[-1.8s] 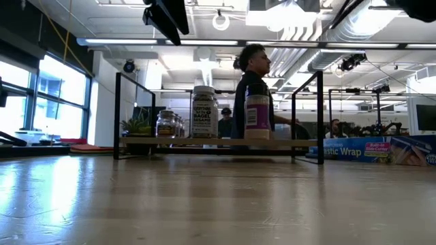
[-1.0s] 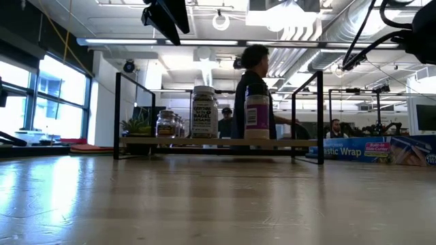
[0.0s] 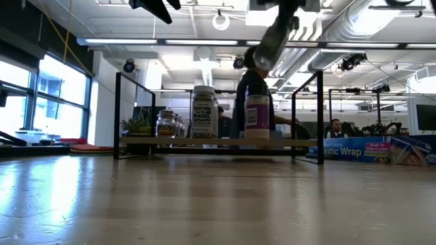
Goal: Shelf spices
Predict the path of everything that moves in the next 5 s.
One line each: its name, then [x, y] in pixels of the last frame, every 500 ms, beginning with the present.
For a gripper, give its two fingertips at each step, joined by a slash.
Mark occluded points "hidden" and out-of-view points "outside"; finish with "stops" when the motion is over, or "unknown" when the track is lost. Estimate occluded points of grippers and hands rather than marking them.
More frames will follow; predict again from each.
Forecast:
green spice jar: [270, 47] [273, 65] [276, 82] [278, 77] [283, 79] [291, 93] [293, 110] [291, 118] stops
black-framed wooden spice rack: [219, 118] [219, 118] [219, 118] [219, 118] [221, 118] [227, 118] stops
white-lidded bagel seasoning jar: [204, 112] [204, 112] [204, 112] [204, 112] [206, 112] [211, 112] stops
purple-labelled salt jar: [257, 112] [257, 112] [257, 112] [257, 112] [259, 112] [264, 112] stops
small glass jar: [166, 124] [166, 124] [166, 124] [166, 124] [168, 124] [172, 124] stops
robot's left gripper: [172, 22]/[179, 10] [172, 22]/[179, 10] [172, 23]/[180, 10] [172, 23]/[180, 10] [172, 23]/[180, 10] [175, 21]/[183, 8] [179, 18]/[187, 5] stops
robot's right gripper: [278, 34]/[279, 44] [280, 60]/[279, 65] [281, 73]/[279, 77] [283, 75]/[281, 78] [290, 73]/[288, 76] [300, 84]/[297, 87] [297, 100]/[293, 103] [294, 110]/[290, 113] stops

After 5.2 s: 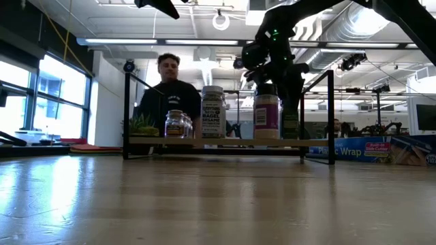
green spice jar: hidden hidden hidden hidden hidden hidden hidden hidden [181, 94] [265, 120] [288, 129]
robot's left gripper: [179, 18]/[187, 3] [179, 18]/[187, 3] [179, 18]/[187, 3] [179, 15]/outside outside outside outside outside [195, 84]/[194, 71] [270, 120]/[276, 113] [276, 120]/[290, 106]
robot's right gripper: [294, 110]/[289, 113] [291, 111]/[286, 113] [293, 106]/[287, 110] [285, 88]/[281, 86] [277, 3]/[282, 10] outside outside outside outside outside outside

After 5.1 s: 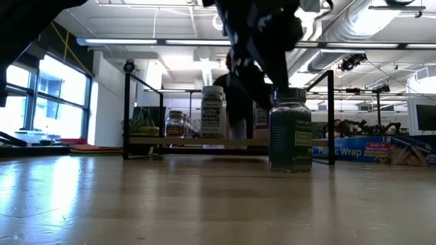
green spice jar: [290, 130] [290, 130] [290, 130] [290, 130] [291, 116] [299, 56] [297, 87] [293, 117] [291, 117] stops
robot's left gripper: [270, 111]/[284, 95] [201, 29]/[209, 15] outside outside outside outside outside outside outside outside outside
robot's right gripper: outside outside/[339, 11] [314, 71]/[280, 81] [304, 105]/[272, 111] [298, 96]/[282, 105] [303, 36]/[298, 46] [293, 80]/[290, 84] [292, 104]/[290, 106] [291, 105]/[289, 106] [281, 90]/[281, 91] [266, 42]/[267, 47]

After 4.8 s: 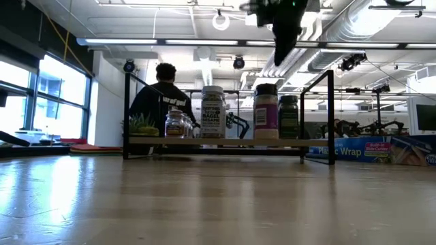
green spice jar: hidden hidden hidden hidden hidden hidden hidden hidden [132, 125] [175, 127] [184, 127]
robot's left gripper: outside outside outside outside outside outside outside outside [125, 113]/[117, 109] [179, 111]/[177, 100] [142, 41]/[152, 14]
robot's right gripper: [275, 62]/[276, 65] [268, 40]/[265, 45] [270, 11]/[266, 17] outside outside outside outside outside outside outside outside

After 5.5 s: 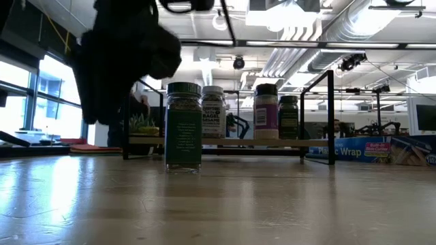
green spice jar: [183, 127] [231, 127] [241, 127] [241, 127] [240, 127] [238, 127] [237, 127] [246, 111] [273, 80] [295, 66] [294, 98]
robot's left gripper: [90, 124]/[101, 125] [178, 129]/[183, 129] [157, 30]/[160, 28] [127, 10]/[130, 7] [128, 16]/[130, 13] [131, 16]/[133, 14] [131, 16]/[133, 13] [132, 15]/[134, 13] [136, 15]/[138, 12] [150, 10]/[152, 8] [168, 10]/[170, 7]
robot's right gripper: outside outside outside [259, 57]/[227, 61] [259, 98]/[223, 99] [259, 99]/[219, 101] [254, 109]/[216, 108] [257, 109]/[229, 110] [263, 20]/[249, 37] [304, 39]/[299, 46] [294, 83]/[292, 87]

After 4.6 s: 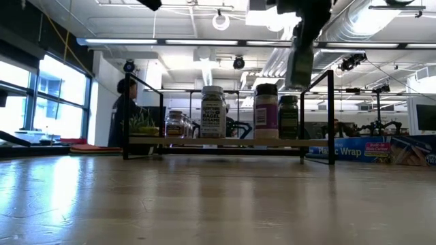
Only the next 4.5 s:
green spice jar: [300, 63] [294, 101] [295, 112] [296, 114] stops
robot's left gripper: [157, 9]/[159, 7] [169, 10]/[170, 8] [170, 12]/[171, 10] [170, 12]/[172, 10] [170, 12]/[171, 10] [169, 12]/[171, 9] [169, 11]/[171, 9] [170, 11]/[172, 9] [174, 15]/[176, 13] [175, 14]/[176, 12]
robot's right gripper: [301, 51]/[298, 57] [295, 89]/[294, 93] [293, 99]/[292, 102] [292, 98]/[292, 102] [283, 85]/[281, 87] [303, 94]/[300, 95] [289, 101]/[288, 101] [381, 12]/[379, 16] outside outside

